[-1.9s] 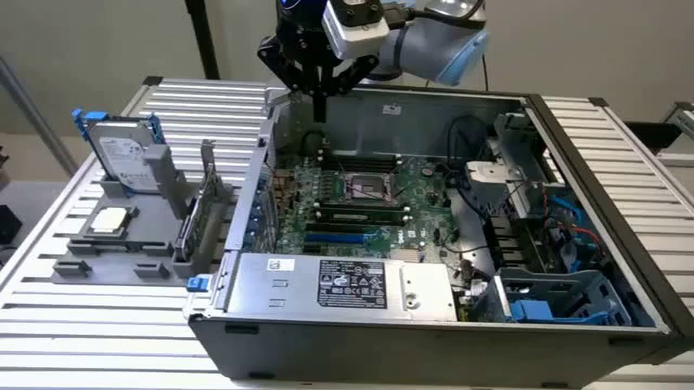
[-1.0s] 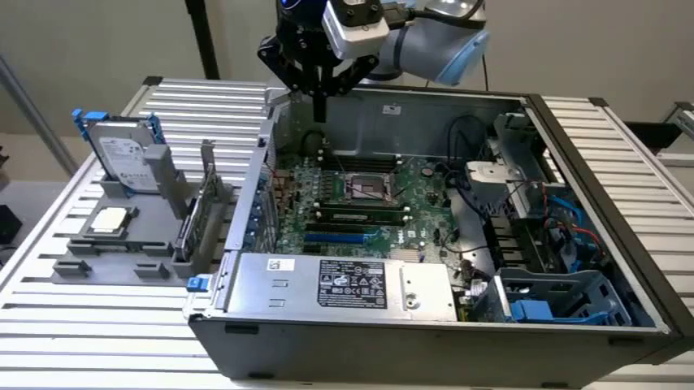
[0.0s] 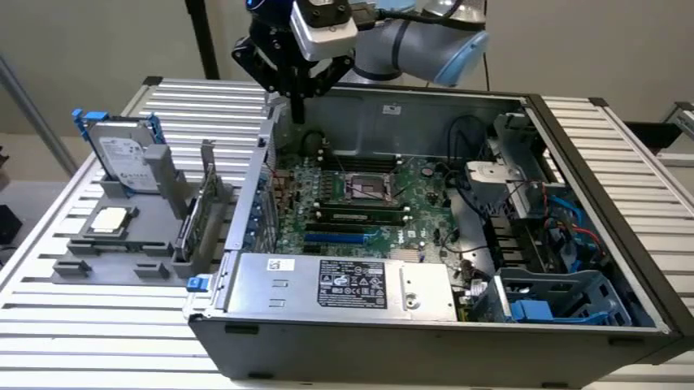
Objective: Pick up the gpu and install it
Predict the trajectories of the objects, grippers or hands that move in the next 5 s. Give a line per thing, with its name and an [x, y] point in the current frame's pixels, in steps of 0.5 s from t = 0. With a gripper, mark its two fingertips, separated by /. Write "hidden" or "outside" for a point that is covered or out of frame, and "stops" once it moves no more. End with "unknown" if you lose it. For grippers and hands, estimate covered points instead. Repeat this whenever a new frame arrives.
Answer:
gripper: [300, 121]/[300, 121] [281, 123]/[281, 123] [261, 125]/[261, 125] [242, 128]/[242, 128] [222, 132]/[222, 132] [204, 136]/[204, 136] [186, 141]/[186, 141] [183, 143]/[183, 143] [183, 143]/[183, 143] [183, 143]/[183, 143] [215, 136]/[144, 132]

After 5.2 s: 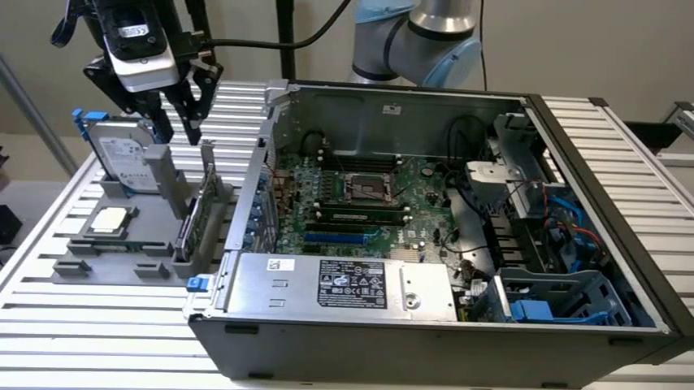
gripper: [215, 136]/[144, 132] [216, 139]/[145, 135] [217, 145]/[147, 141] [218, 151]/[150, 147] [219, 158]/[151, 154] [219, 165]/[151, 162] [217, 173]/[151, 169] [216, 179]/[150, 175] [217, 184]/[152, 180] [218, 189]/[154, 186] [219, 193]/[155, 190]

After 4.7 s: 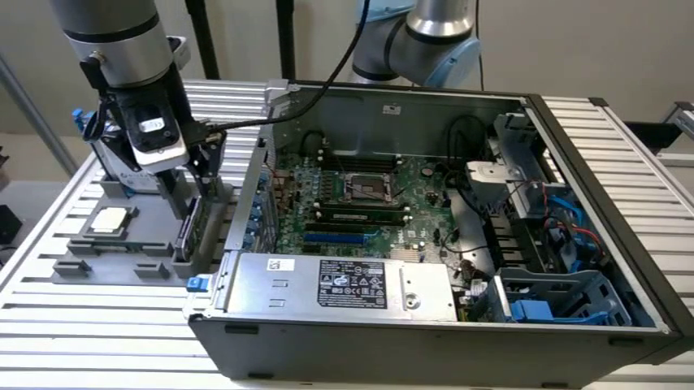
gripper: [219, 191]/[155, 187] [219, 195]/[156, 192] [220, 198]/[158, 196] [221, 200]/[160, 198] [221, 202]/[161, 200] [222, 206]/[162, 204] [222, 208]/[163, 205] [223, 208]/[163, 205] [196, 212]/[196, 212] stops

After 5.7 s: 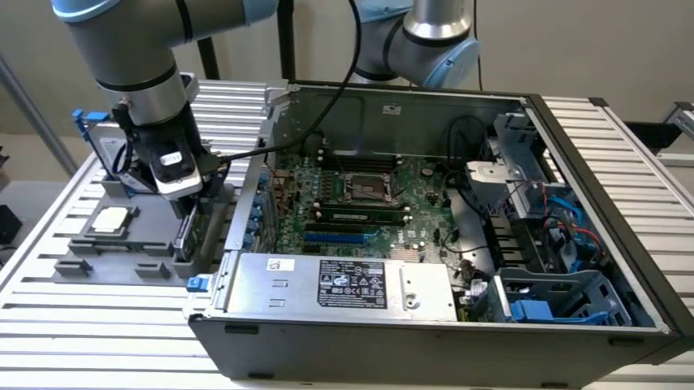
green graphics card: [197, 217] [197, 217] [196, 217] [196, 217] [195, 218] [195, 218] [195, 218] [194, 217] [192, 214] [190, 205] [187, 195]
gripper: [196, 213]/[196, 213] [196, 213]/[196, 213] [195, 213]/[195, 213] [193, 212]/[193, 212] [193, 212]/[193, 212] [193, 212]/[193, 212] [193, 212]/[193, 212] [192, 211]/[192, 211] [190, 207]/[190, 207] [187, 198]/[187, 198] [183, 187]/[183, 187]

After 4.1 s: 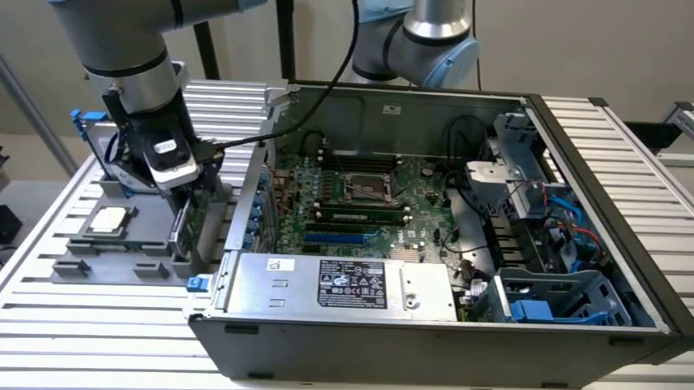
green graphics card: [192, 213] [189, 203] [186, 193] [183, 183] [185, 173] [189, 165] [193, 156] [202, 149] [219, 145] [237, 142] [255, 139]
gripper: [190, 205]/[190, 205] [186, 196]/[186, 196] [182, 185]/[182, 185] [180, 172]/[180, 172] [179, 160]/[179, 160] [181, 149]/[181, 149] [189, 138]/[189, 138] [202, 125]/[202, 125] [217, 112]/[217, 112] [238, 112]/[238, 112] [259, 112]/[259, 112]

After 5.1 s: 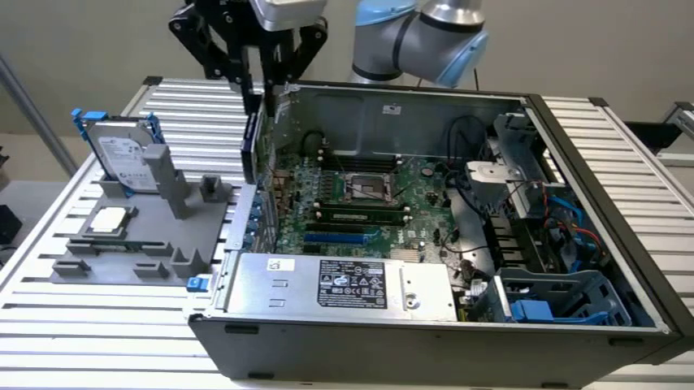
green graphics card: [259, 139] [280, 143] [302, 148] [326, 154] [347, 158] [368, 162] [374, 164] stops
gripper: [264, 113]/[264, 113] [286, 117]/[286, 117] [308, 123]/[308, 123] [329, 130]/[329, 130] [350, 136]/[350, 136] [369, 140]/[369, 140] [376, 144]/[376, 144] stops

